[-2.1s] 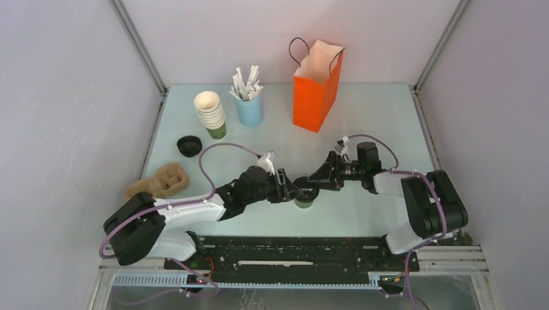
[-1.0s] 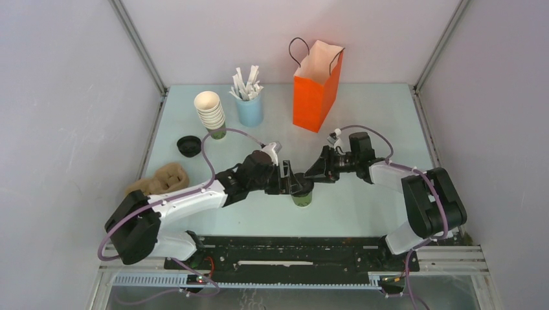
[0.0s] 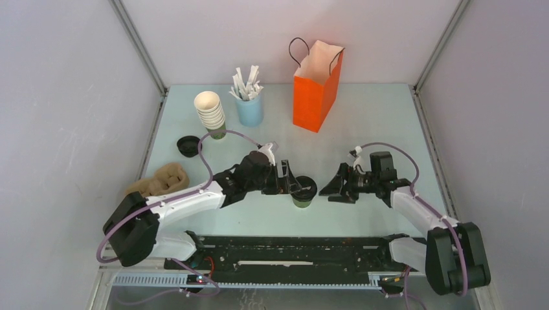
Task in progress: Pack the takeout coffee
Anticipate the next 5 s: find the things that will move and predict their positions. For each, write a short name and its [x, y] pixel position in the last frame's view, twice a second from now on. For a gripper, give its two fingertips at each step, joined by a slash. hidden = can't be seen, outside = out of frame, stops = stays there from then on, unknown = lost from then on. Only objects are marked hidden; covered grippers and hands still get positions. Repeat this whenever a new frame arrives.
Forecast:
green coffee cup with black lid: [303, 192] [303, 191] [302, 189] [300, 185] [297, 181] [294, 179] [294, 177] [291, 177] stops
robot's left gripper: [283, 188]/[300, 187] [285, 187]/[298, 186] [286, 186]/[298, 185] [287, 185]/[298, 184] [286, 180]/[296, 179] [282, 180]/[294, 179] [275, 178]/[292, 175] [271, 172]/[284, 168] [276, 173]/[285, 170] [273, 175]/[285, 171] [262, 165]/[280, 162]
robot's right gripper: [319, 193]/[328, 198] [308, 204]/[313, 208] [307, 194]/[311, 198] [305, 192]/[309, 196] [303, 188]/[306, 192] [302, 184]/[306, 187] [306, 181]/[312, 186] [301, 172]/[309, 178] [300, 175]/[304, 179] [299, 173]/[304, 179] [295, 174]/[302, 182]

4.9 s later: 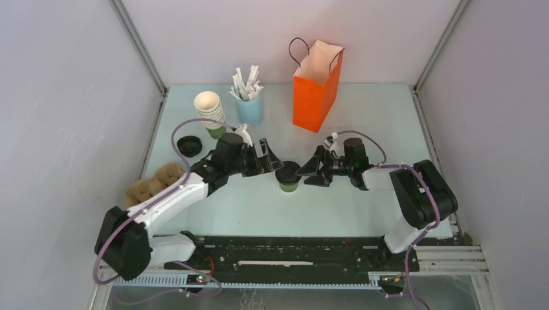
green coffee cup with black lid: [288, 176] [277, 172] [262, 163] [247, 158] stops
brown cardboard cup carrier: [158, 184] [158, 184] [158, 184] [158, 184] [158, 184] [158, 184] [158, 184] [157, 184] [156, 185] [156, 190] [171, 186]
robot's left gripper: [264, 168]/[282, 164] [237, 167]/[258, 164] [223, 172]/[245, 169] [214, 173]/[237, 170] [185, 174]/[209, 164] [176, 173]/[187, 166] [182, 176]/[188, 172] [183, 174]/[184, 174] [177, 174]/[177, 174] [174, 174]/[175, 174] [170, 166]/[170, 166]
robot's right gripper: [296, 173]/[304, 181] [285, 169]/[291, 176] [266, 156]/[272, 164] [250, 146]/[260, 156] [268, 140]/[281, 143] [292, 161]/[306, 162] [291, 162]/[303, 162] stops

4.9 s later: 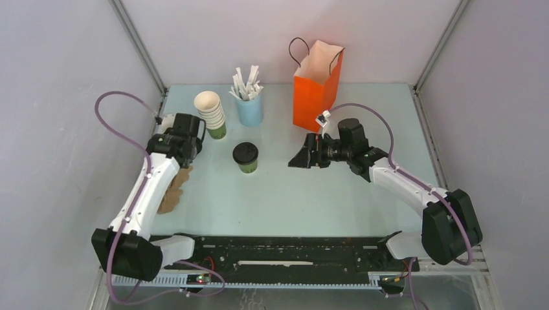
brown cardboard cup carrier: [170, 186] [176, 184] [182, 190] [186, 191] stops
robot's left gripper: [170, 165]/[170, 165] [176, 165]/[176, 165] [196, 171]/[196, 171] [200, 172]/[200, 172] [176, 174]/[198, 169] [180, 191]/[198, 184] [181, 191]/[193, 186] stops

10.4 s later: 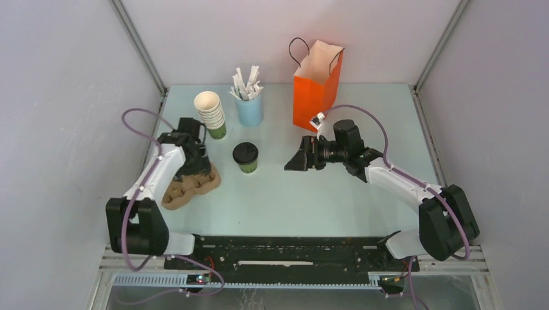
brown cardboard cup carrier: [190, 187] [192, 188] [192, 188] [192, 188] [189, 189] [184, 192] [180, 194] [177, 194] [176, 193] [179, 186] [181, 184]
robot's left gripper: [183, 180]/[203, 175] [204, 180]/[218, 180] [214, 179]/[221, 179] [215, 179]/[218, 179] [214, 179]/[215, 179] [197, 179]/[197, 179] [184, 174]/[184, 174] [179, 172]/[179, 172] [176, 172]/[176, 172] [178, 163]/[178, 163] [173, 162]/[173, 162]

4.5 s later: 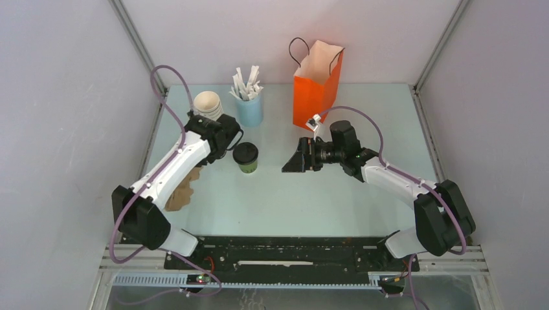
brown cardboard cup carrier: [179, 186] [181, 184] [184, 182] [183, 180] [187, 185] [189, 185] [194, 186] [196, 187] [195, 188] [194, 192] [192, 192]
robot's left gripper: [178, 163]/[178, 163] [170, 162]/[170, 162] [163, 166]/[163, 166] [171, 165]/[171, 165] [197, 168]/[197, 168] [202, 166]/[202, 166] [212, 171]/[212, 171] [210, 178]/[210, 178] [211, 180]/[211, 180] [208, 181]/[208, 181] [202, 176]/[202, 176]
robot's right gripper: [282, 169]/[293, 168] [282, 170]/[293, 168] [282, 170]/[293, 168] [282, 170]/[293, 169] [282, 170]/[293, 169] [282, 170]/[293, 169] [261, 178]/[272, 176] [232, 183]/[244, 187] [216, 182]/[229, 185] stops

